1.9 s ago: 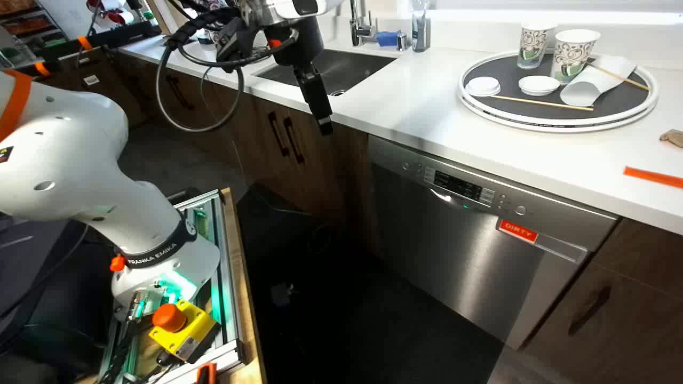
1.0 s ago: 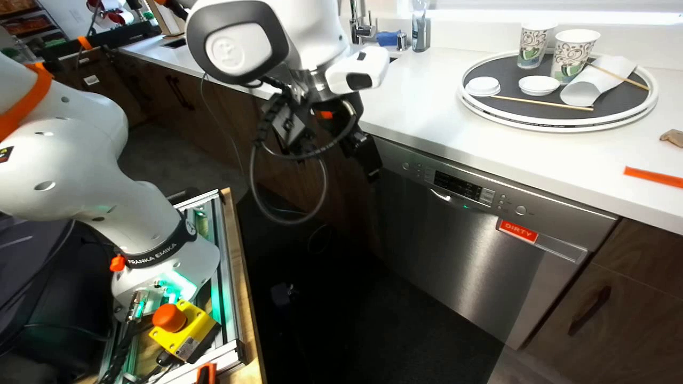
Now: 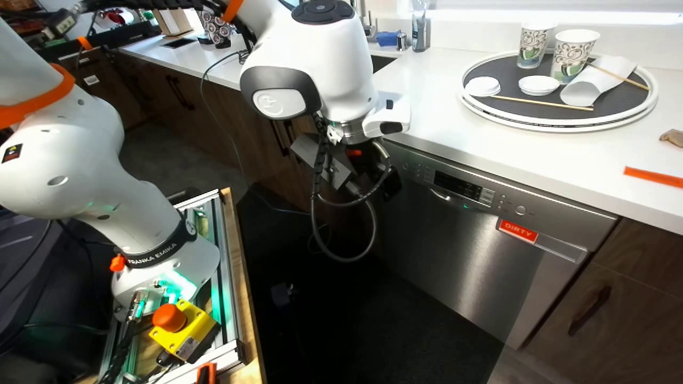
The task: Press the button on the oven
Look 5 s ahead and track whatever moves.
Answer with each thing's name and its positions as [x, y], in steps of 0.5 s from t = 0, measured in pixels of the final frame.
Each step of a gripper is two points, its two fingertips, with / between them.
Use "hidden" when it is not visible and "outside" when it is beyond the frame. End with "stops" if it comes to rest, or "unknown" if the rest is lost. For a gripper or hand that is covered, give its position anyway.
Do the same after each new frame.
gripper: [388, 198]/[360, 176] [403, 203]/[374, 185] [418, 200]/[389, 183] [424, 199]/[396, 183] [425, 201]/[398, 184] [417, 191]/[393, 174] [416, 183]/[406, 177] [414, 176]/[414, 176] stops

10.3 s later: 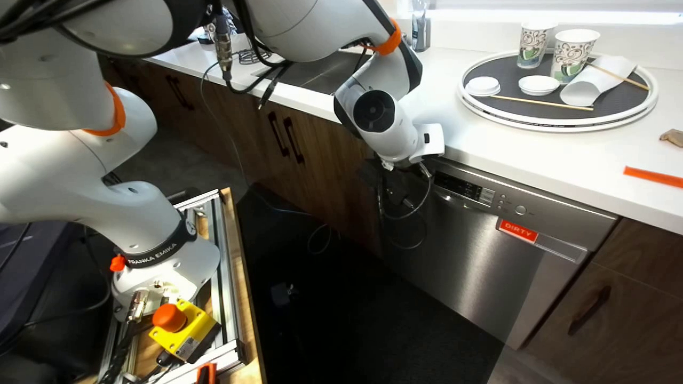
gripper: [419, 174]/[419, 173] [405, 183]/[405, 183] [408, 190]/[407, 190] [424, 189]/[423, 189] [431, 182]/[430, 182] stops

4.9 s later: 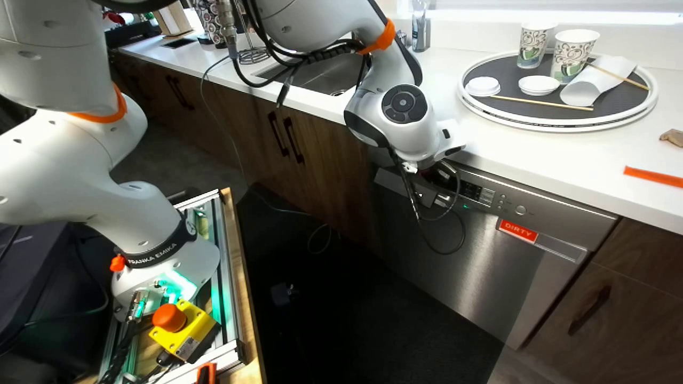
gripper: [429, 181]/[429, 181] [428, 181]/[428, 181] [428, 180]/[428, 180] [428, 180]/[428, 180] [428, 180]/[428, 180] [428, 180]/[428, 180] [429, 180]/[429, 180] [429, 180]/[429, 180] [429, 178]/[428, 178] [424, 173]/[424, 173] [407, 186]/[407, 186]

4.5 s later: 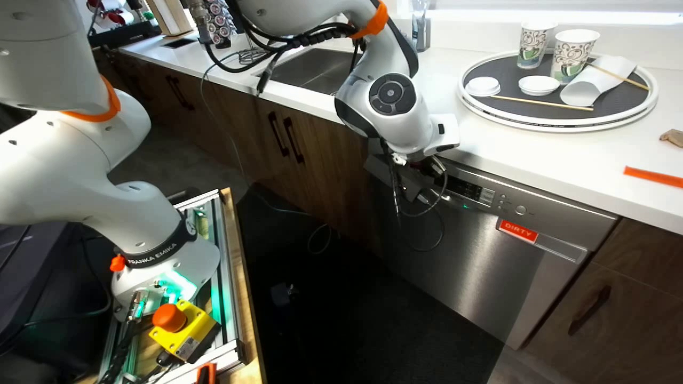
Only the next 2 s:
gripper: [425, 173]/[425, 172] [408, 186]/[408, 185] [405, 193]/[396, 185] [400, 194]/[379, 175] [390, 195]/[370, 174]

